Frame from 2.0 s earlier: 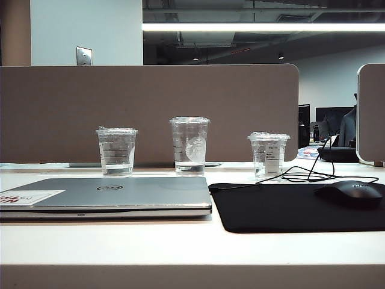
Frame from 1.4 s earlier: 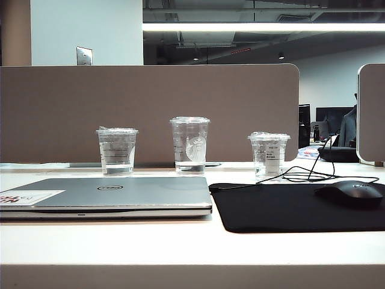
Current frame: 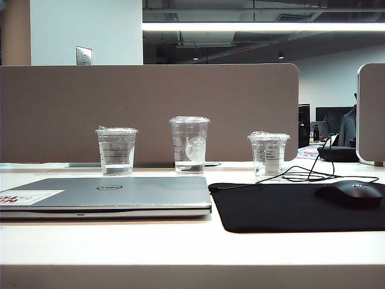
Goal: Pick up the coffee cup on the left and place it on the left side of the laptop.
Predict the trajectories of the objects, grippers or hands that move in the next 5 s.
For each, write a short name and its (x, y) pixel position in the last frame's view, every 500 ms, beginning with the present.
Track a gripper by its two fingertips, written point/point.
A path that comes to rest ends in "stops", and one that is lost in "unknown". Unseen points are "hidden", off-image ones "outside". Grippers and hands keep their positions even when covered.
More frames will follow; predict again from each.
clear plastic lidded coffee cup: (117, 151) (117, 151) (117, 151) (117, 151) (118, 151) (121, 151) (124, 151) (126, 149) (126, 141) (126, 133) (124, 123)
robot's left gripper: outside (74, 88)/(75, 88) (89, 132)/(115, 127) (96, 151)/(132, 144) (103, 159)/(138, 153) (106, 160)/(140, 154) (111, 161)/(144, 156) (113, 160)/(145, 156) (122, 159)/(136, 157) (124, 158)/(135, 157) (119, 128)/(131, 127)

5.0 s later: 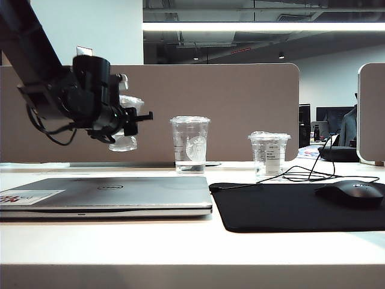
clear plastic lidded coffee cup: (124, 123) (95, 121) (36, 112) (2, 128) (0, 146) (0, 158) stops
robot's left gripper: (119, 128)/(131, 126) (92, 124)/(106, 123) (24, 118)/(41, 117) outside outside outside/(1, 166) outside/(14, 176) outside/(15, 164) outside outside outside
robot's right gripper: outside outside outside outside outside outside (339, 0)/(339, 0) outside outside (356, 9)/(356, 9) (361, 11)/(361, 11)

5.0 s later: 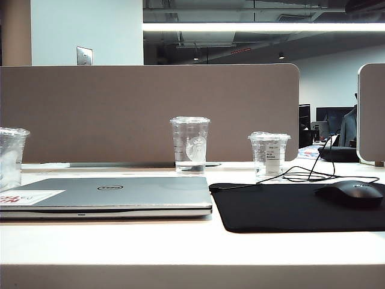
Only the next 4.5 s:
robot's right gripper: (361, 11)/(361, 11) (361, 11)/(361, 11) (361, 11)/(361, 11) (361, 12)/(361, 12) (361, 12)/(361, 12) (361, 12)/(361, 12) outside outside stops

